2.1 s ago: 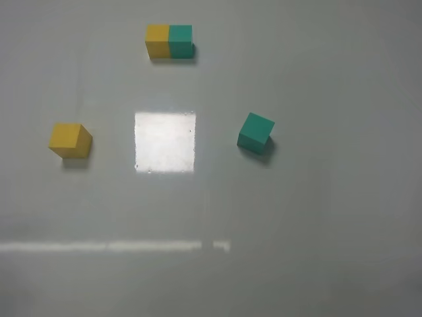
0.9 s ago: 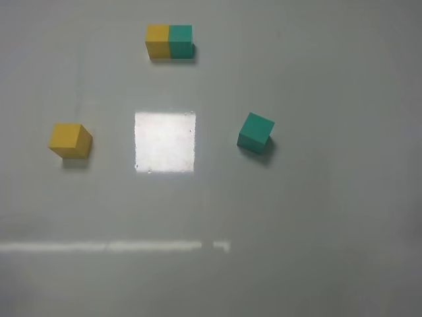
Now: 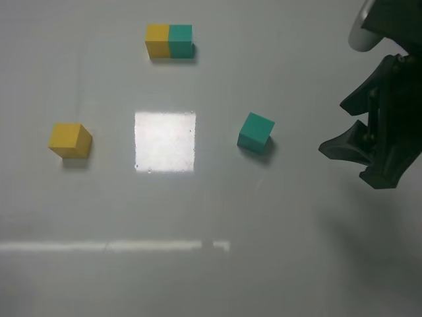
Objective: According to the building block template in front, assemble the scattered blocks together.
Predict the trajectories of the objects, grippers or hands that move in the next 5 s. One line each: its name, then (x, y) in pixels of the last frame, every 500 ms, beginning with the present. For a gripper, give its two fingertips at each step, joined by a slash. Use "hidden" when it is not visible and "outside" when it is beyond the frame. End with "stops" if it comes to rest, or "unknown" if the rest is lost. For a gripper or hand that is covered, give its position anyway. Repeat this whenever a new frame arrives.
teal cube: (256, 133) (256, 133) (256, 133) (256, 133) (256, 133) (256, 133) (256, 133) (256, 133) (255, 133) (213, 111) (177, 92)
black robot gripper: (319, 149)/(341, 105) (277, 127)/(302, 83) (239, 141)/(260, 94) (236, 153)/(255, 107) (241, 155)/(259, 110) (241, 157)/(259, 113) (243, 155)/(260, 112) (244, 152)/(260, 113) (244, 148)/(257, 119) (202, 127)/(213, 101) (132, 115)/(143, 87)

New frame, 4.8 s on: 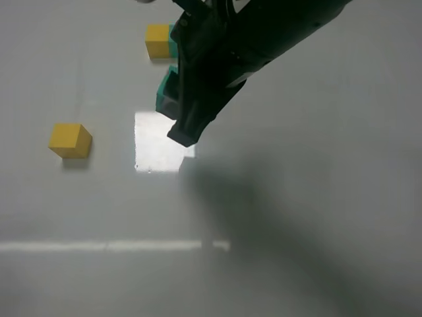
teal cube: (177, 92) hidden hidden hidden hidden hidden hidden hidden (92, 143) stops
black robot gripper: (164, 110)/(176, 83) (98, 121)/(108, 92) (74, 137)/(83, 109) (78, 142)/(86, 115) (82, 147)/(89, 121) (86, 152)/(92, 127) (84, 154)/(90, 129) (81, 156)/(88, 128) (77, 160)/(87, 122) (63, 157)/(73, 119) (55, 158)/(65, 121)

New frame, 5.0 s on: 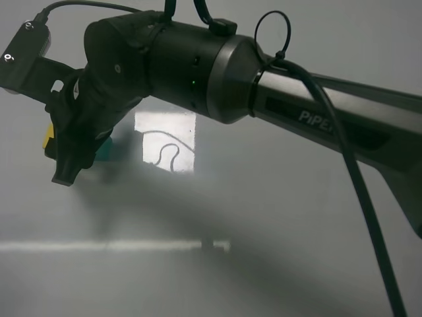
teal cube: (92, 143) (91, 143) (91, 144) (105, 107) (150, 89) hidden hidden hidden hidden (166, 104) (166, 104)
yellow cube: (65, 141) (65, 141) (65, 141) (75, 104) (122, 86) (133, 91) (136, 99) (138, 98) (138, 96) (139, 101) (139, 104)
black robot gripper: (55, 158)/(65, 121) (59, 154)/(67, 127) (61, 153)/(68, 129) (75, 116)/(82, 90) (127, 100)/(134, 74) (139, 105)/(146, 80) (142, 112)/(148, 88) (144, 112)/(150, 87) (144, 110)/(152, 85) (142, 101)/(150, 69) outside

